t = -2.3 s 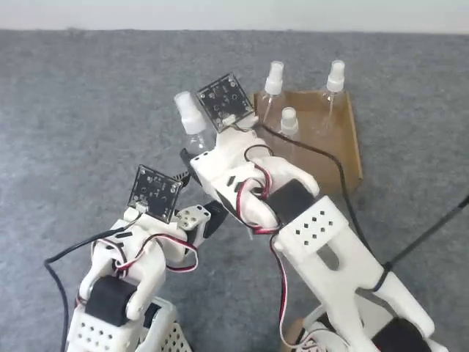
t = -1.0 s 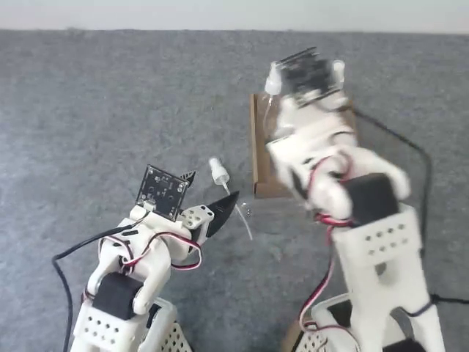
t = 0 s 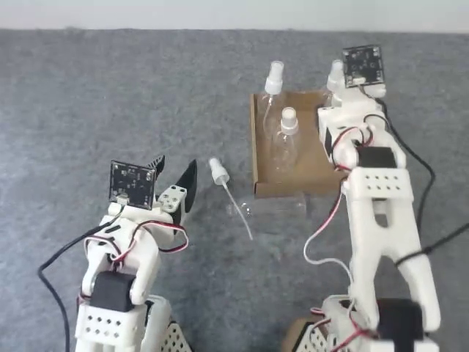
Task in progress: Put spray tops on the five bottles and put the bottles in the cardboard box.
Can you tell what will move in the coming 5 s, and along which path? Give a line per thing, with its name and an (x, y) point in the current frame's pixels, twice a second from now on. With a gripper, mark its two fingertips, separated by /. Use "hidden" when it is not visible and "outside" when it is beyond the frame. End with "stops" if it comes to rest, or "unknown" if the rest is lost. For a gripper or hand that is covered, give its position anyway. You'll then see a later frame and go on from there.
left gripper: (164, 155)/(196, 159) (165, 155)/(196, 159) (165, 155)/(196, 159) (165, 155)/(196, 159) (165, 155)/(196, 159) (165, 155)/(196, 159) (164, 154)/(195, 159) (163, 154)/(195, 159) (162, 156)/(193, 160) (146, 161)/(176, 161) (131, 165)/(161, 163)
right gripper: (328, 110)/(358, 107) (322, 111)/(353, 111) (317, 117)/(350, 119) (317, 119)/(352, 121) (316, 122)/(354, 124) (316, 125)/(356, 126) (326, 141)/(370, 139) (314, 185)/(356, 176) (312, 204)/(353, 196) (309, 218)/(349, 208) (306, 230)/(344, 217)

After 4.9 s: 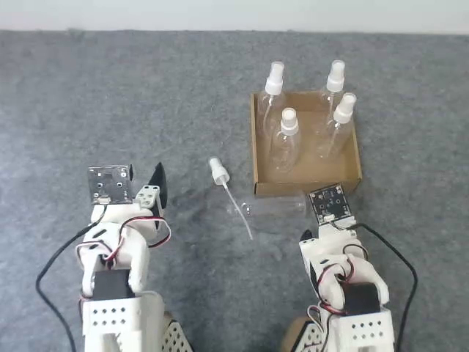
left gripper: (131, 164)/(160, 162) (133, 166)/(162, 164) (158, 183)/(190, 188) (154, 179)/(185, 183) (150, 175)/(180, 178) (147, 174)/(178, 176) stops
right gripper: (306, 230)/(344, 217) (306, 230)/(344, 217) (306, 230)/(344, 217) (306, 230)/(344, 217) (306, 230)/(344, 217) (306, 230)/(344, 217) (306, 230)/(344, 217) (306, 230)/(344, 217) (306, 230)/(344, 217) (302, 233)/(340, 219) (282, 250)/(316, 230)

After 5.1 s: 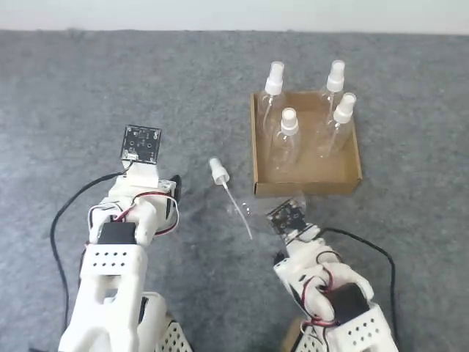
clear spray bottle: (336, 128) (336, 128) (336, 128) (336, 128) (336, 129) (332, 133) (326, 138) (327, 135) stops
clear spray bottle: (270, 104) (270, 104) (270, 104) (270, 104) (270, 104) (265, 110) (257, 117) stops
clear spray bottle: (330, 100) (330, 100) (330, 100) (330, 100) (330, 101) (324, 102) (315, 104) stops
clear spray bottle: (286, 142) (286, 142) (286, 142) (286, 142) (286, 143) (283, 150) (279, 166) (281, 171) (280, 156) (281, 152) (280, 156)
cardboard box: (306, 144) (306, 144) (306, 144) (306, 144) (306, 144) (302, 145) (296, 149) stops
right gripper: (278, 253)/(311, 232) (285, 228)/(319, 208) (294, 230)/(321, 198) (269, 221)/(288, 187) (245, 223)/(258, 188) (244, 224)/(255, 190) (244, 223)/(256, 190) (243, 219)/(256, 188) (240, 218)/(253, 189) (242, 235)/(251, 207) (246, 241)/(253, 214)

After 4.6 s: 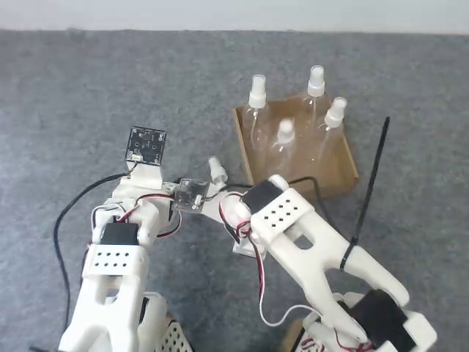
white spray top with tube: (223, 185) (223, 185) (223, 185) (224, 185) (224, 185) (230, 185) (239, 186) (240, 186) (230, 189) (212, 194) (202, 195)
left gripper: (152, 174)/(182, 177) (152, 174)/(182, 177) (152, 174)/(182, 177) (152, 174)/(182, 177) (167, 166)/(198, 168) (184, 162)/(215, 162) (196, 163)/(226, 162) (202, 164)/(232, 162) (201, 167)/(230, 167) (197, 174)/(220, 175) (196, 175)/(212, 176)
right gripper: (243, 238)/(251, 210) (247, 242)/(254, 216) (262, 246)/(271, 220) (293, 243)/(310, 221) (375, 241)/(398, 227) (427, 238)/(454, 230) stops

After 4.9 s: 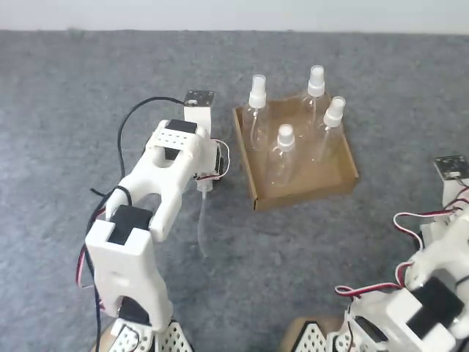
white spray top with tube: (204, 195) (194, 197) (182, 212) (178, 220) (177, 223) (176, 223) (167, 206) (153, 178) (139, 150) (144, 143) (151, 146)
left gripper: (198, 175)/(213, 176) (191, 174)/(206, 176) (179, 186)/(194, 189) (176, 194)/(191, 198) (176, 197)/(191, 200) (175, 197)/(190, 200) (162, 178)/(180, 179) (142, 146)/(163, 144) (122, 115)/(146, 109) (127, 106)/(151, 100) (135, 109)/(158, 104)
right gripper: (429, 237)/(457, 228) (429, 237)/(457, 228) (429, 239)/(455, 229) (430, 240)/(455, 225) (430, 243)/(451, 225) (423, 246)/(445, 228) (376, 246)/(398, 227) (303, 244)/(324, 222) (229, 241)/(250, 218) (198, 241)/(219, 217) (198, 242)/(218, 218)

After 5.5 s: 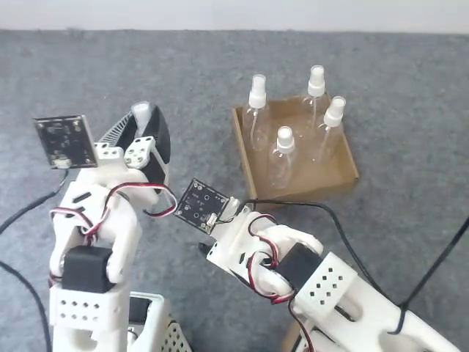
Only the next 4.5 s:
clear plastic bottle: hidden hidden hidden hidden (213, 237) (213, 237) (213, 237) (213, 237) (213, 216) (217, 208)
white spray top with tube: (150, 147) (170, 151) (148, 145) (144, 142) (150, 144) (162, 146) (165, 144) (174, 158) (178, 169) (186, 180)
left gripper: (134, 111)/(157, 105) (157, 115)/(180, 111) (133, 109)/(156, 103) (128, 104)/(152, 99) (135, 106)/(159, 101) (148, 108)/(173, 103) (151, 107)/(176, 101) (161, 126)/(186, 121) (164, 141)/(189, 138) (185, 142)/(199, 144)
right gripper: (199, 244)/(219, 219) (202, 247)/(222, 222) (196, 242)/(217, 218) (191, 240)/(212, 215) (189, 242)/(210, 217) (189, 243)/(210, 217) (189, 242)/(210, 216) (188, 241)/(210, 216) (187, 218)/(213, 187) (195, 213)/(219, 181)

